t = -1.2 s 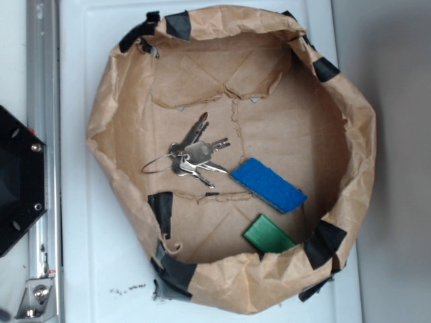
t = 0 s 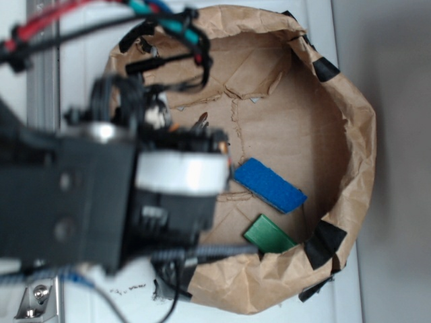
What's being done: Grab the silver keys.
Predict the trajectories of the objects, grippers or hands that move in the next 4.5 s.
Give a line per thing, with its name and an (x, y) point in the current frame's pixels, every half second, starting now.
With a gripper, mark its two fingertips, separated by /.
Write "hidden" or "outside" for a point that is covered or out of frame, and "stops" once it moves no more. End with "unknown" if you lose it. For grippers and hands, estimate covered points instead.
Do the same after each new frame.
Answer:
black robot gripper: (152, 111)/(165, 225) (177, 92)/(189, 204) (178, 98)/(187, 199) (176, 93)/(183, 189) (181, 101)/(187, 190) (186, 109)/(191, 192) (189, 133)/(193, 176) (189, 142)/(192, 168) (184, 151)/(186, 169) (171, 157)/(175, 185)

